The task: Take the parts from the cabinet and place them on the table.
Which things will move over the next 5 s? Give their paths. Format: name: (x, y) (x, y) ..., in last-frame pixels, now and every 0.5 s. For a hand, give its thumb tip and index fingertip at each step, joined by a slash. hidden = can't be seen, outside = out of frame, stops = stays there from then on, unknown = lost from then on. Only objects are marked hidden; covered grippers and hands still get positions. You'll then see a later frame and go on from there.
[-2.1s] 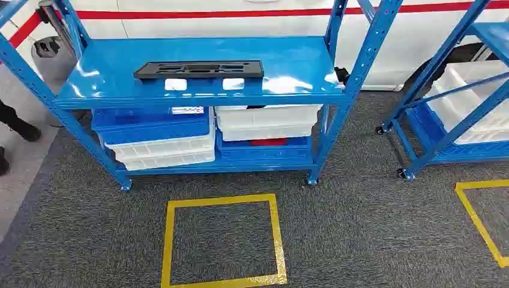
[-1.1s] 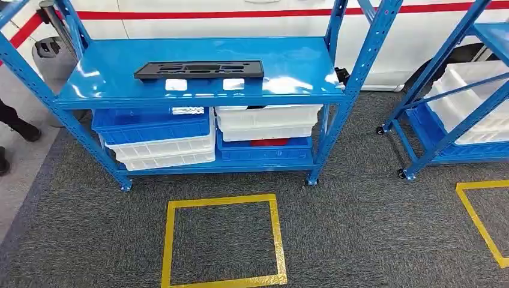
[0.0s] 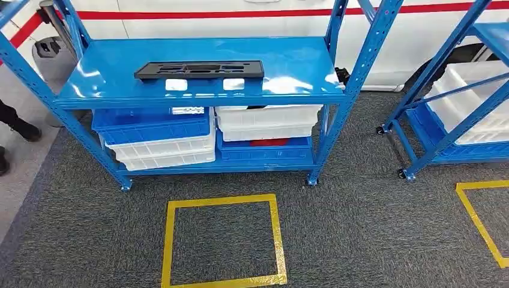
black license plate holder: (199, 70) (199, 70) (199, 70) (199, 70) (201, 70) (194, 81) (194, 91) (193, 100) (187, 107) (183, 115) (175, 144)

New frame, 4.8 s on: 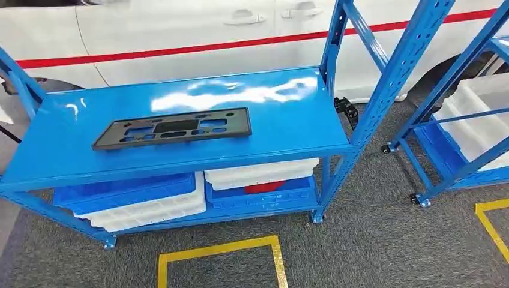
black license plate holder: (176, 129) (174, 166) (169, 178) stops
right robot hand: outside outside outside outside (269, 287)/(258, 275) (264, 286)/(247, 267) (260, 273)/(236, 238) (252, 240)/(233, 198) (244, 207)/(230, 158) (232, 189)/(219, 138) (216, 196)/(194, 147)

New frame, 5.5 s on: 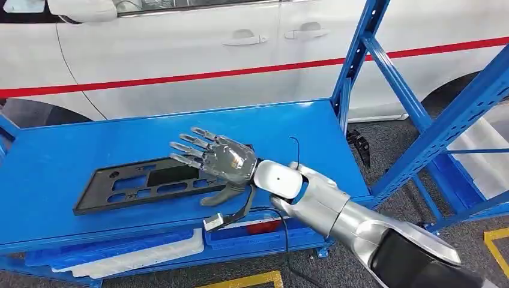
right robot hand: (200, 202)/(170, 156) (173, 219)/(141, 170) (166, 240)/(134, 195) (167, 234)/(141, 188) (167, 220)/(143, 175) (167, 211)/(145, 166) (170, 214)/(151, 169) (174, 222)/(156, 176) (187, 213)/(158, 177) (184, 193)/(154, 168) (179, 185)/(168, 177)

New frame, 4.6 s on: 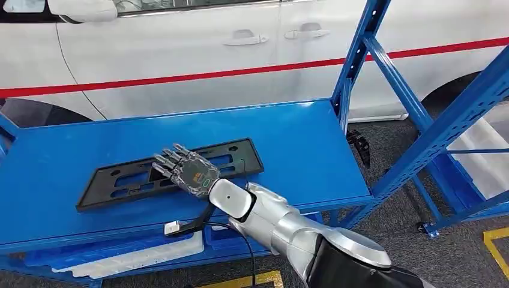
black license plate holder: (172, 173) (167, 172) (166, 174) (167, 174) (168, 173) (168, 171) (169, 164) (177, 135) (195, 103) (208, 80) (220, 51)
right robot hand: (182, 189)/(153, 165) (179, 185)/(169, 177) (179, 184)/(173, 177) (180, 184)/(173, 177) (181, 184)/(174, 177) (182, 180)/(174, 172) (182, 169)/(175, 160) (183, 139)/(173, 127) (200, 107)/(192, 95) (216, 84)/(205, 68) (230, 53)/(218, 32)

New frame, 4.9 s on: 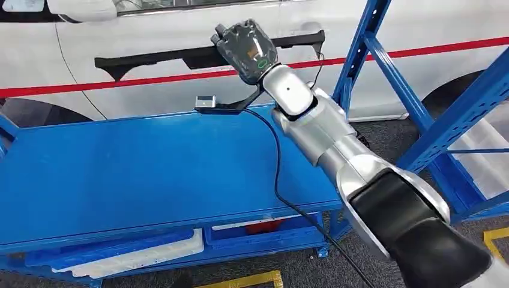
black license plate holder: (211, 55) (256, 36) (315, 27) (344, 26) (326, 81) (330, 175) (347, 189) (402, 116) (397, 91) (391, 66) (390, 71)
right robot hand: (224, 59)/(212, 39) (257, 30)/(242, 6) (328, 23)/(310, 2) (358, 21)/(341, 0) (334, 58)/(322, 42) (331, 168)/(319, 155) (345, 180)/(333, 168) (391, 62)/(382, 54) (381, 38)/(372, 30) (372, 14)/(363, 6) (368, 20)/(360, 10)

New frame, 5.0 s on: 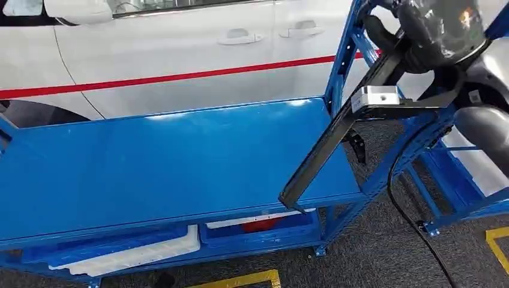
black license plate holder: (390, 71) (388, 71) (386, 66) (386, 65) (384, 61) (382, 69) (378, 84) (382, 123) (379, 141) (374, 153) (368, 164)
right robot hand: (368, 20)/(360, 10) (369, 18)/(360, 13) (365, 12)/(355, 5) (365, 14)/(355, 6) (362, 17)/(353, 10) (365, 23)/(355, 17) (367, 33)/(358, 27) (370, 84)/(363, 77) (367, 108)/(360, 100) (361, 123)/(354, 115) (355, 138)/(348, 129)

